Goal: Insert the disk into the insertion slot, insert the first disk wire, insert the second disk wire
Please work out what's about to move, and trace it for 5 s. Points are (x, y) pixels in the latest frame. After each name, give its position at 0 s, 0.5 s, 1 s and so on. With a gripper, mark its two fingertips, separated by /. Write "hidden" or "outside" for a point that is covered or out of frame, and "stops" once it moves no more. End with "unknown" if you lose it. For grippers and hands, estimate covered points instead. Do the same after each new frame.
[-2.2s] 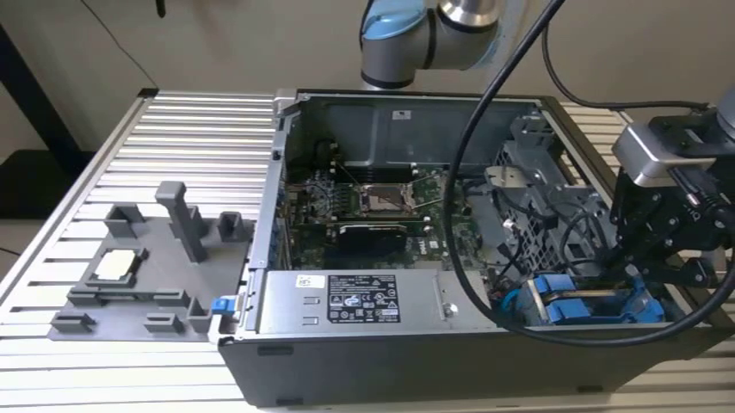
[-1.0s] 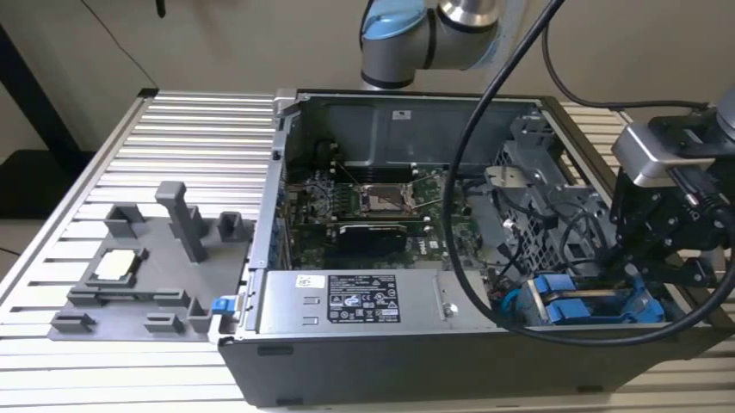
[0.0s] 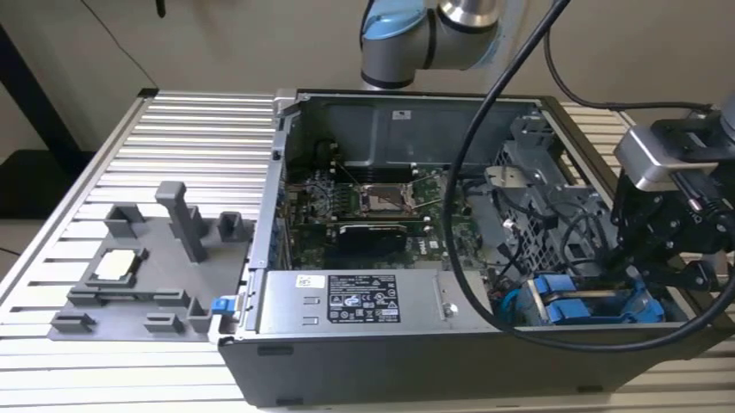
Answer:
gripper: (610, 265)/(615, 273) (610, 266)/(615, 274) (609, 267)/(613, 275) (607, 269)/(611, 277) (615, 255)/(623, 270) (626, 243)/(635, 258) (635, 232)/(645, 248) (636, 232)/(645, 247) (629, 223)/(638, 237) (620, 211)/(629, 225) (613, 203)/(622, 216)

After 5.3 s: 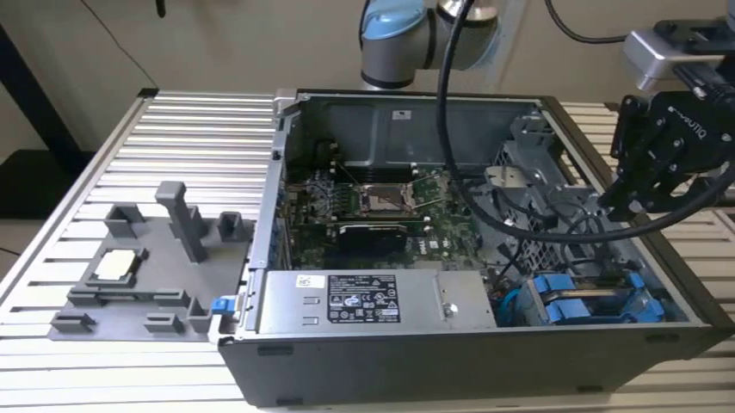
gripper: (608, 203)/(616, 216) (590, 203)/(598, 216) (573, 204)/(580, 217) (559, 204)/(566, 218) (550, 205)/(557, 218) (549, 206)/(556, 220) (545, 206)/(553, 219) (543, 208)/(551, 220) (541, 209)/(549, 222) (541, 214)/(550, 227) (544, 216)/(552, 228)

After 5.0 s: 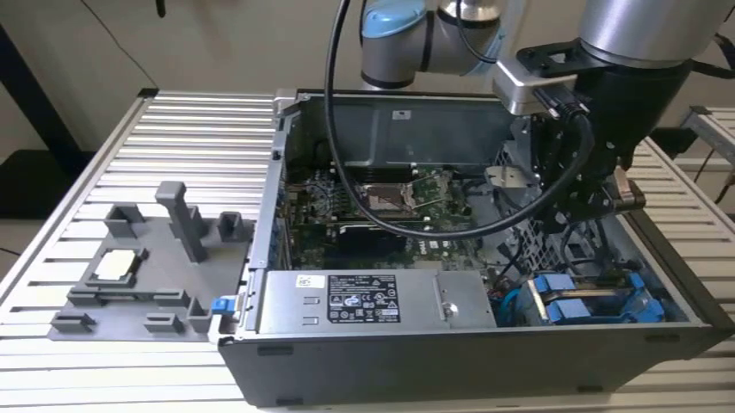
black disk wire with plug: (525, 210) (524, 210) (524, 210) (524, 211) (527, 214) (532, 216) (537, 219) (539, 220) stops
gripper: (544, 216)/(552, 228) (546, 220)/(550, 226) (547, 221)/(550, 225) (548, 222)/(551, 226) (554, 231)/(557, 235) (561, 240)/(565, 245) (571, 246)/(574, 251) (574, 247)/(578, 251) (574, 247)/(578, 252) (575, 247)/(579, 252) (582, 253)/(586, 258)

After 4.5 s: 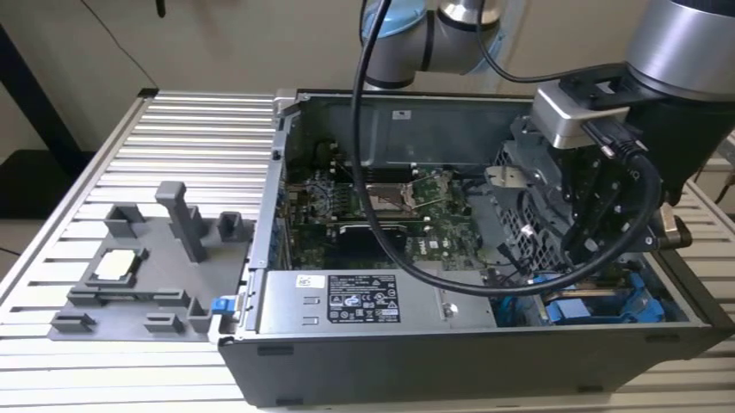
black disk wire with plug: (540, 220) (544, 223) (547, 225) (549, 226) (552, 227) (554, 228) stops
gripper: (575, 247)/(579, 252) (582, 253)/(586, 258) (585, 256)/(589, 261) (579, 247)/(583, 253) (586, 253)/(589, 258) (594, 262)/(597, 267) (601, 268)/(604, 274) (595, 256)/(598, 262) stops

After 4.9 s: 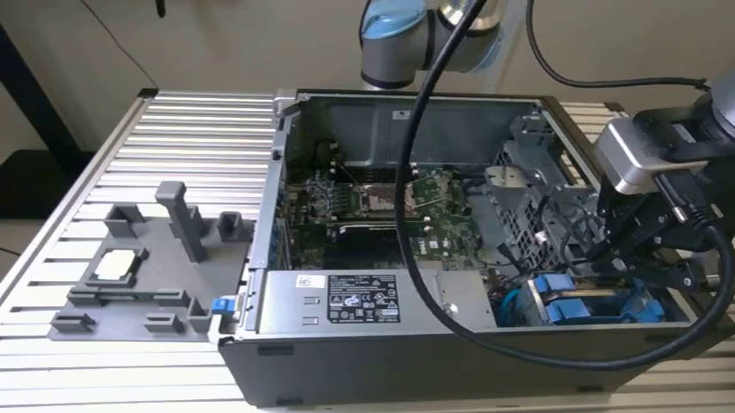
gripper: (599, 258)/(602, 263) (598, 259)/(601, 265) (597, 261)/(600, 266) (597, 262)/(599, 268) (596, 263)/(599, 269) (596, 265)/(599, 271) (595, 266)/(597, 272) stops

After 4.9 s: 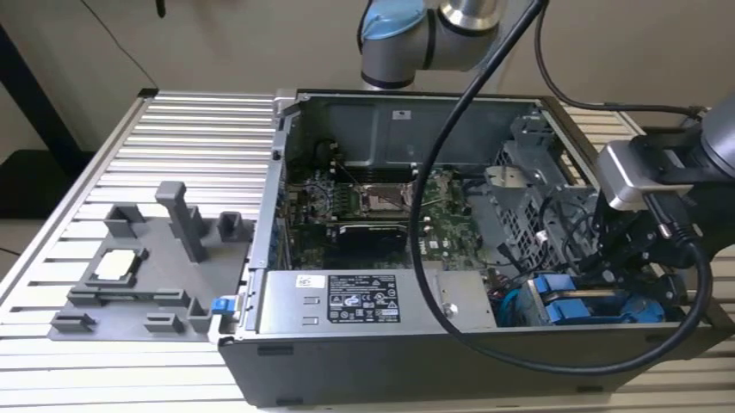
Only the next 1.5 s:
gripper: (590, 269)/(593, 275) (589, 269)/(592, 276) (593, 260)/(599, 273) (600, 251)/(606, 264)

